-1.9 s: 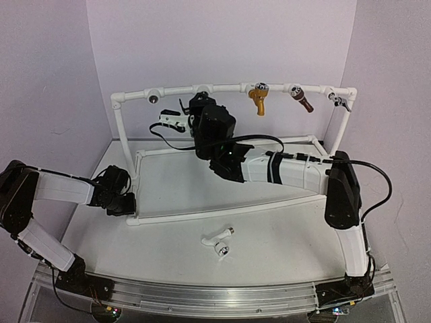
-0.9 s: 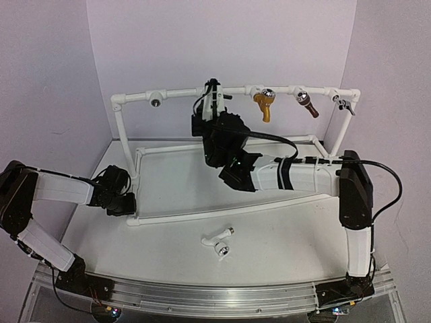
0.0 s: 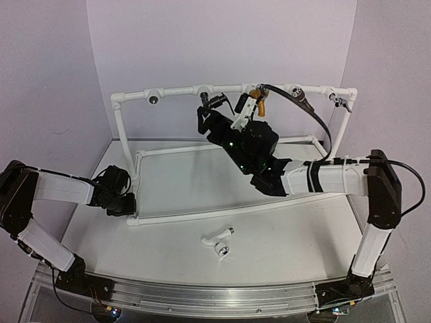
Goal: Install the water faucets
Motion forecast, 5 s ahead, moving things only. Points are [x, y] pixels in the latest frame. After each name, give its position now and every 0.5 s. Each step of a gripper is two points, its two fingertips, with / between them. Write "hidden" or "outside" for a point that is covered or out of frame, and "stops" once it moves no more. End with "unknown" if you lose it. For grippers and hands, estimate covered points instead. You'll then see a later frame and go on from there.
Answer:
dark gray lever faucet: [215, 102] [215, 102] [215, 102] [214, 102] [212, 106] [207, 107] [202, 109] [197, 110] stops
robot's right gripper: [195, 108]/[215, 117] [182, 166]/[199, 134] [200, 133]/[195, 104] [207, 109]/[203, 92] [203, 101]/[203, 94] [203, 103]/[211, 100] [199, 98]/[205, 102] [199, 92]/[222, 98] [187, 139]/[195, 104] [201, 121]/[191, 94] [203, 116]/[194, 98]

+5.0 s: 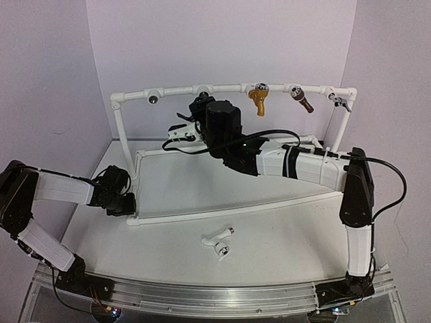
dark gray lever faucet: [197, 110] [196, 106] [200, 100] [207, 99] [209, 98] [209, 98] [209, 98] [209, 98] [211, 98] [213, 102] [210, 105]
robot's right gripper: [203, 116]/[194, 97] [196, 104]/[195, 96] [197, 97]/[203, 92] [201, 98]/[215, 101] [205, 101]/[231, 103] [198, 157]/[205, 124] [205, 131]/[192, 106] [204, 118]/[192, 99] [203, 115]/[192, 95] [205, 102]/[201, 92] [204, 99]/[207, 92]

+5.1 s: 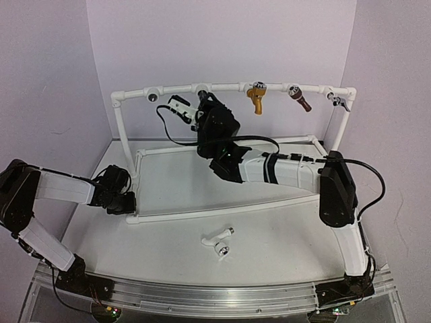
dark gray lever faucet: [209, 106] [204, 107] [198, 108] [197, 108] [199, 109] [201, 110] [201, 111] [201, 111] [200, 110] [196, 104] [197, 101]
robot's right gripper: [204, 99]/[208, 92] [198, 100]/[206, 102] [200, 94]/[217, 104] [208, 108]/[238, 99] [211, 140]/[212, 109] [218, 134]/[208, 107] [220, 126]/[210, 97] [215, 115]/[202, 91] [204, 114]/[194, 98] [198, 103]/[196, 97] [202, 104]/[208, 100]

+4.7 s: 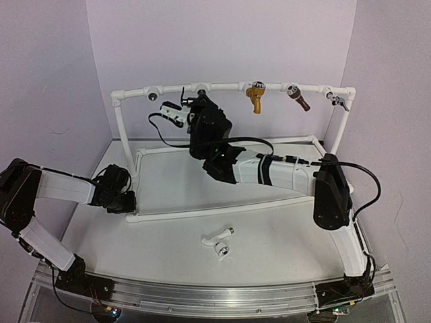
robot's left gripper: [131, 206]/[136, 206] [131, 207]/[137, 206] [131, 207]/[136, 207] [131, 208]/[136, 207] [131, 208]/[136, 207] [131, 208]/[136, 207] [131, 208]/[136, 207] [131, 208]/[136, 207] [131, 208]/[136, 207] [129, 203]/[150, 201] [120, 180]/[141, 173]
robot's right gripper: [199, 100]/[200, 93] [201, 111]/[210, 110] [190, 110]/[219, 112] [180, 116]/[209, 94] [178, 106]/[193, 88] [190, 95]/[196, 89] [192, 96]/[202, 92] [190, 102]/[219, 92] [193, 122]/[225, 106] [236, 147]/[269, 134] [226, 185]/[256, 174]

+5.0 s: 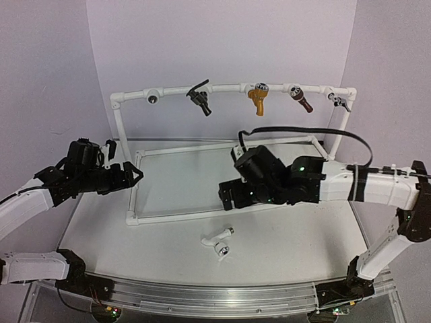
white faucet with chrome knob: [219, 242] hidden hidden hidden [175, 219] [171, 207] [164, 183] [160, 168] [161, 166] [164, 170] [189, 181]
robot's left gripper: [121, 182]/[141, 175] [128, 195]/[146, 186] [140, 202]/[154, 193] [161, 201]/[170, 188] [178, 211]/[182, 204] [174, 190]/[176, 187] [157, 165]/[158, 163] [149, 147]/[148, 145] [151, 146]/[149, 143] [150, 143]/[148, 141] [132, 171]/[141, 158]
robot's right gripper: [221, 196]/[250, 185] [206, 245]/[230, 236] [215, 248]/[223, 242] [192, 238]/[195, 227] [178, 233]/[180, 220] [174, 232]/[186, 203] [168, 223]/[190, 205] [146, 178]/[159, 174] [143, 171]/[152, 168] [139, 167]/[145, 163] [179, 192]/[188, 186]

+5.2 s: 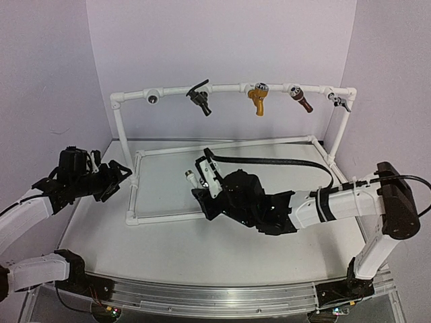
white faucet with chrome knob: [201, 185] [205, 176] [198, 177] [190, 179] [180, 180] [173, 180] [173, 175] [171, 168] [168, 164] [171, 168] [194, 175]
robot's left gripper: [118, 186]/[130, 172] [120, 200]/[134, 190] [130, 202]/[137, 198] [123, 199]/[141, 187] [155, 179]/[157, 165] [159, 183]/[159, 174] [161, 177]/[160, 172] [158, 168]/[156, 163] [157, 166]/[154, 160] [158, 170]/[154, 161] [126, 190]/[136, 177]
robot's right gripper: [193, 192]/[201, 185] [199, 183]/[208, 175] [178, 170]/[184, 159] [175, 188]/[181, 178] [172, 195]/[177, 186] [164, 191]/[170, 182] [160, 192]/[168, 181] [160, 188]/[171, 173] [151, 173]/[158, 161] [154, 171]/[159, 164] [186, 178]/[191, 169]

